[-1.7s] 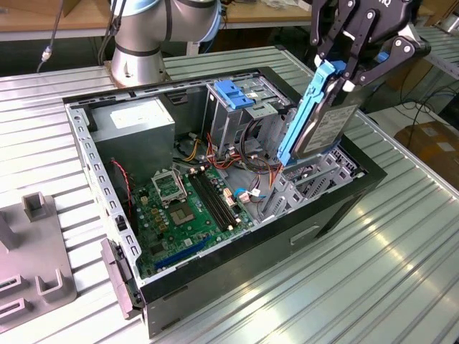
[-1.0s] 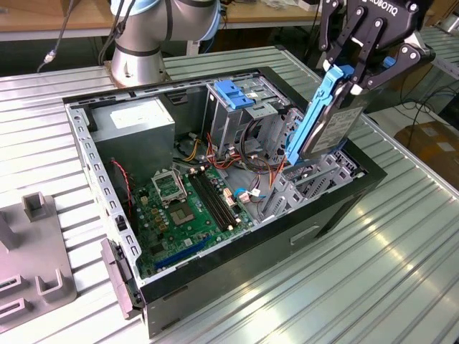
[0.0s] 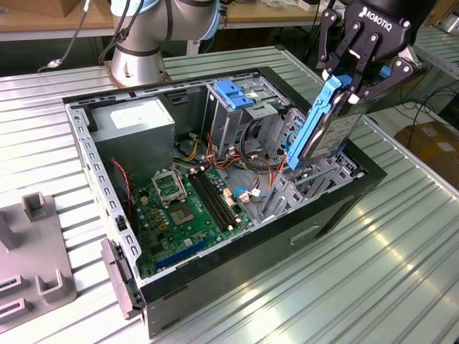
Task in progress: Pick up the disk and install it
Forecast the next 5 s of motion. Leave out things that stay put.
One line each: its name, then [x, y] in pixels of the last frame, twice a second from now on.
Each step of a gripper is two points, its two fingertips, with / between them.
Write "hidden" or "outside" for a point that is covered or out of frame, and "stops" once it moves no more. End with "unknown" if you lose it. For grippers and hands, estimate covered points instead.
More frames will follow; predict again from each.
hard drive in blue caddy: [334, 122] [333, 125] [332, 128] [330, 130] [329, 132] [328, 134] [328, 135] [328, 136] [327, 137] [325, 141] [322, 146]
gripper: [326, 100]/[340, 112] [324, 104]/[337, 117] [324, 105]/[337, 118] [323, 108]/[336, 120] [321, 110]/[334, 123] [321, 112]/[333, 124] [321, 113]/[334, 125] [321, 113]/[334, 126] [321, 115]/[333, 127] [319, 118]/[331, 130] [316, 123]/[328, 135]

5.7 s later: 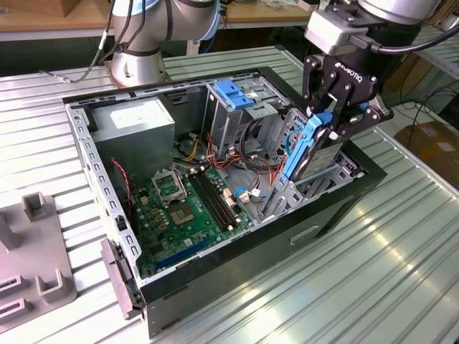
hard drive in blue caddy: [318, 153] [315, 159] [313, 164] [310, 169] [307, 174] [304, 180] [301, 185] stops
gripper: [312, 131]/[323, 143] [309, 136]/[320, 148] [305, 142]/[316, 154] [302, 147]/[313, 159] [301, 149]/[312, 161] [301, 149]/[312, 161] [300, 148]/[313, 162] [304, 152]/[309, 159] [306, 155]/[306, 156] stops

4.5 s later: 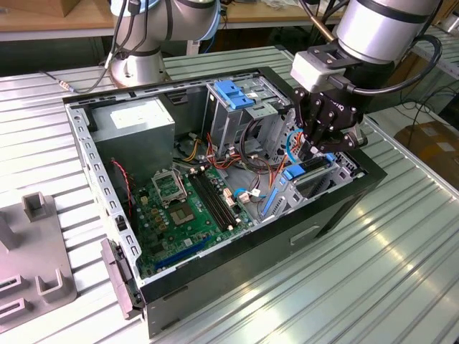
gripper: [306, 155]/[306, 156] [306, 155]/[306, 156] [322, 150]/[322, 150] [327, 148]/[327, 148] [330, 147]/[330, 147] [331, 146]/[332, 146] [334, 142]/[334, 142] [335, 139]/[335, 139] stops

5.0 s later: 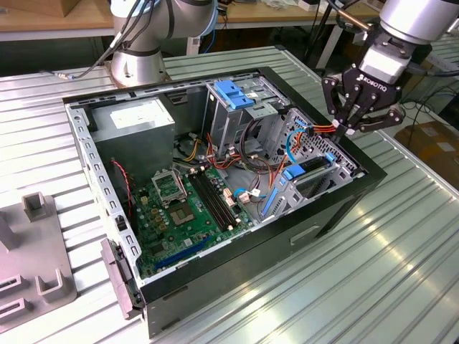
gripper: [337, 138]/[337, 138] [340, 136]/[340, 136] [344, 134]/[344, 134] [343, 130]/[350, 134] [342, 129]/[353, 134] [342, 130]/[353, 134] [342, 130]/[353, 134] [341, 129]/[352, 133] [338, 126]/[349, 130] [337, 125]/[348, 128] [337, 123]/[348, 126]

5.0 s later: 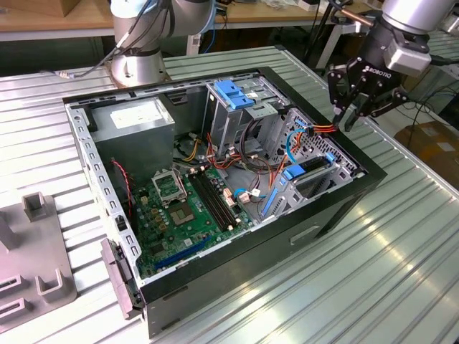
gripper: [337, 123]/[348, 126] [333, 121]/[344, 124] [332, 123]/[342, 126] [332, 122]/[342, 125] [332, 123]/[342, 125] [333, 124]/[340, 126] stops

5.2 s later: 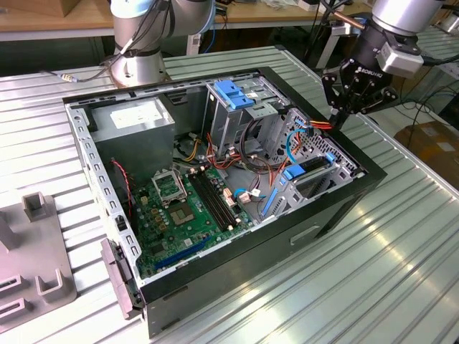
power cable with black connector: [322, 125] [318, 127] [315, 128] [314, 128] [313, 128] [312, 129] [312, 129] stops
gripper: [333, 122]/[337, 123] [330, 124]/[334, 125] [325, 125]/[329, 126] [323, 126]/[327, 127] [323, 126]/[327, 127] [323, 126]/[326, 128] [323, 127]/[326, 128] [322, 127]/[326, 129] [322, 128]/[325, 130] stops

